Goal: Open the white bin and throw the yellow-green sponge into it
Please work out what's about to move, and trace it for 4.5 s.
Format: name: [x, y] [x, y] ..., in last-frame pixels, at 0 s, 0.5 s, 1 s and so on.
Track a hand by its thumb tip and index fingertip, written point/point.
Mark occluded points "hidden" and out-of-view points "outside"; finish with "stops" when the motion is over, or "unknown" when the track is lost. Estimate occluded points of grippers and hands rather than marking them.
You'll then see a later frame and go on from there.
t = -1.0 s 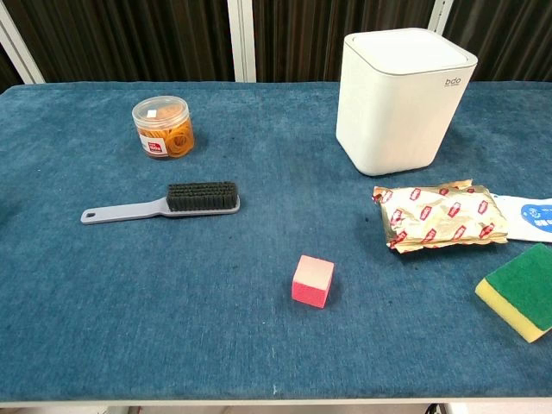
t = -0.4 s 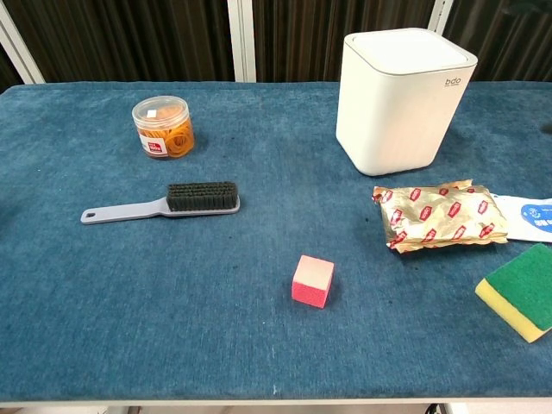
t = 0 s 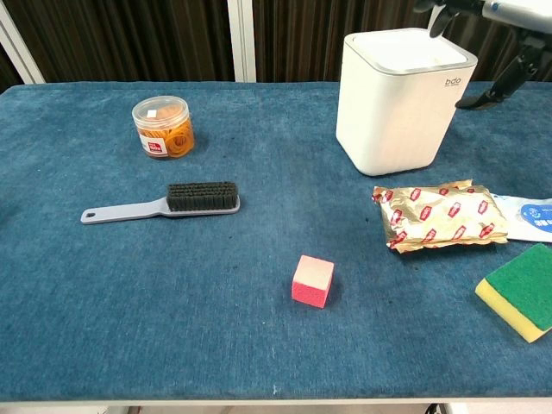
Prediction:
white bin with hinged lid: [401, 98] [401, 98] [401, 88] stops
yellow-green sponge: [524, 292] [524, 292] [524, 292] [524, 292] [527, 293] [528, 247] [502, 114] [445, 29] [404, 62] hidden
five-fingered robot hand: [457, 104]/[431, 35] [451, 126]/[423, 60] [523, 99]/[550, 26] [495, 167]/[485, 175] [510, 244]/[485, 223] [517, 214]/[506, 185] [496, 95]/[506, 78] [442, 26]/[455, 0] [415, 47]/[431, 0] outside

